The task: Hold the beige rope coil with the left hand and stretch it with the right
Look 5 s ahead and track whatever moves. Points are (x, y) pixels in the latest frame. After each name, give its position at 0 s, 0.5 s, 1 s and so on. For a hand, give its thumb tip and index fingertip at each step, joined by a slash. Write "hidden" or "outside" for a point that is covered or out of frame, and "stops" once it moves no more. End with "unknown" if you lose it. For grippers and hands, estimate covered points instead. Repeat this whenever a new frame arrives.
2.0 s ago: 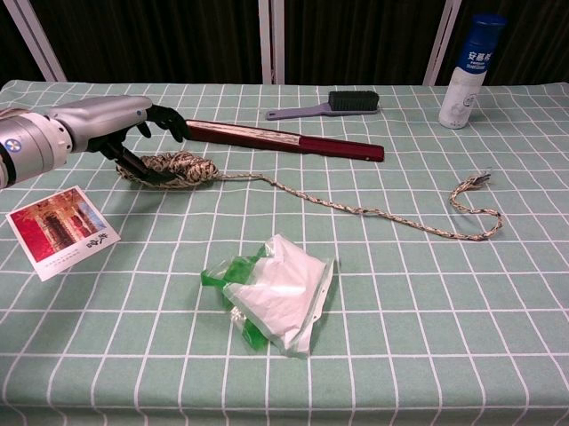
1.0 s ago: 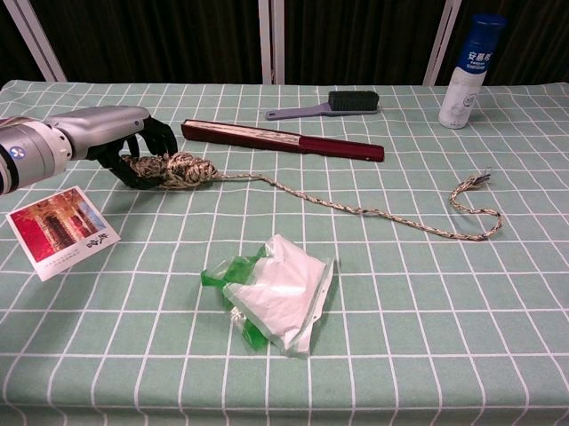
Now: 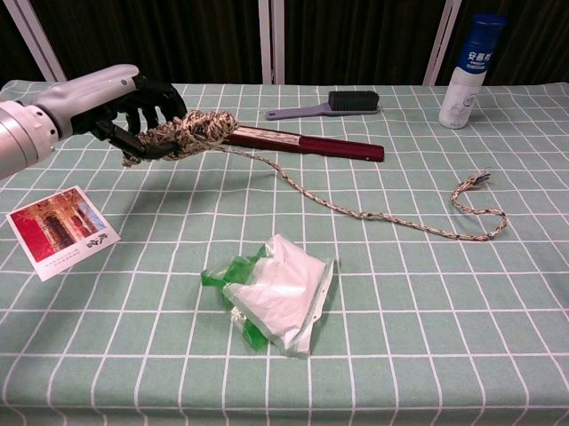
beige rope coil: (274, 162) (275, 148) (271, 139) (270, 139) (269, 141) (269, 142) (263, 131) (232, 85) (241, 91) (299, 112) (321, 91)
left robot hand: (180, 146)/(185, 120) (191, 130)/(199, 101) (186, 117)/(194, 89) (183, 117)/(191, 89) (182, 120)/(189, 92) (182, 122)/(189, 93) (179, 110)/(185, 79) (169, 62)/(176, 26) (197, 79)/(204, 45) (264, 109)/(278, 71) (293, 75)/(311, 38)
right robot hand: outside (545, 162)/(512, 94) (477, 187)/(453, 148) (467, 199)/(453, 176) (462, 199)/(456, 184) (459, 194)/(458, 186) (463, 178)/(463, 171) (453, 118)/(455, 109) outside outside outside

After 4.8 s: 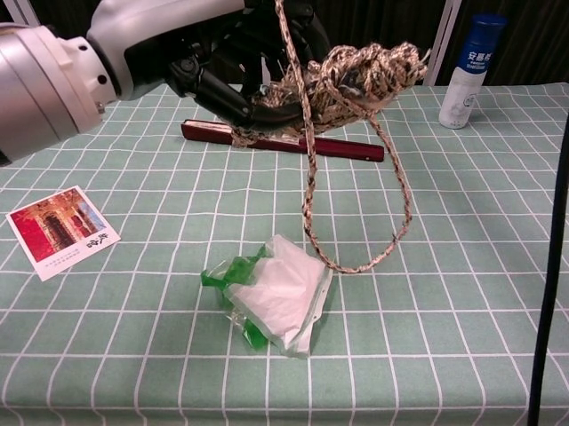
beige rope coil: (342, 114) (288, 58) (270, 12) (386, 10) (426, 19) (311, 2) (209, 11) (255, 54) (256, 47) (215, 25) (173, 7)
left robot hand: (304, 109)/(326, 64) (276, 25)/(289, 0) outside outside outside outside (149, 0)/(156, 0) (238, 62)/(249, 25) (246, 37)/(252, 6) outside outside
right robot hand: outside outside (389, 3)/(397, 0) (428, 28)/(434, 18) (487, 56)/(491, 44) (488, 57)/(492, 45) outside outside outside outside (465, 4)/(471, 0)

